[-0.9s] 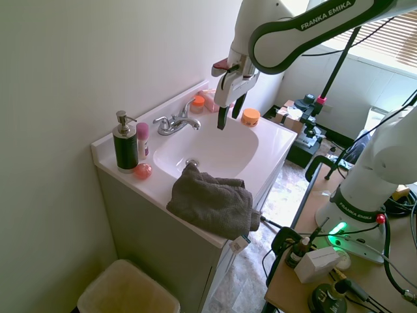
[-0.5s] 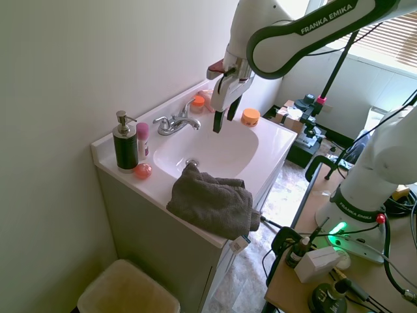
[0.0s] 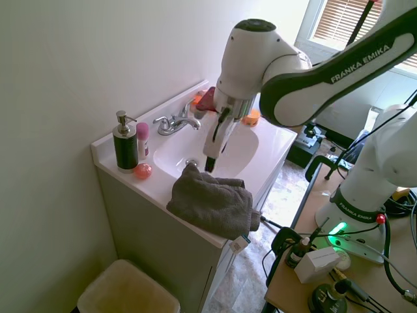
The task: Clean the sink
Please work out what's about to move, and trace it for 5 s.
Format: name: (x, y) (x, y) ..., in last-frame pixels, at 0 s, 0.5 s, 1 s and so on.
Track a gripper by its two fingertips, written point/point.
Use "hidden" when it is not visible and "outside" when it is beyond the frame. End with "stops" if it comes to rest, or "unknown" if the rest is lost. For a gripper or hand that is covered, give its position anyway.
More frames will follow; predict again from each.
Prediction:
dark gray towel: (212, 203) (212, 203) (212, 202) (213, 201) (214, 194) (210, 184) (206, 177) (218, 169) (227, 160) (228, 155) (222, 154)
gripper: (220, 152)/(209, 171) (216, 179)/(206, 202) (207, 189)/(194, 210) (209, 188)/(195, 209) (207, 183)/(198, 194) (200, 174)/(196, 176) (198, 173)/(195, 175) (216, 173)/(213, 175) (224, 158)/(222, 160) (223, 152)/(221, 153) (217, 152)/(215, 154)

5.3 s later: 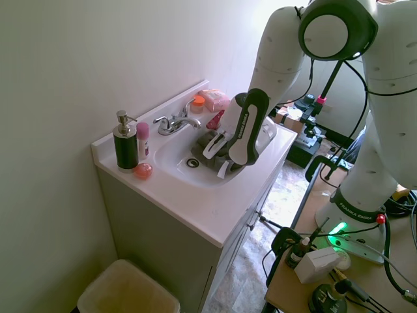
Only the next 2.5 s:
dark gray towel: (218, 153) (207, 161) (198, 169) (200, 177) (208, 186) (215, 195)
gripper: (214, 152)/(212, 153) (204, 163)/(202, 165) (192, 174)/(190, 175) (185, 178)/(182, 179) (196, 178)/(194, 179) (211, 187)/(210, 189)

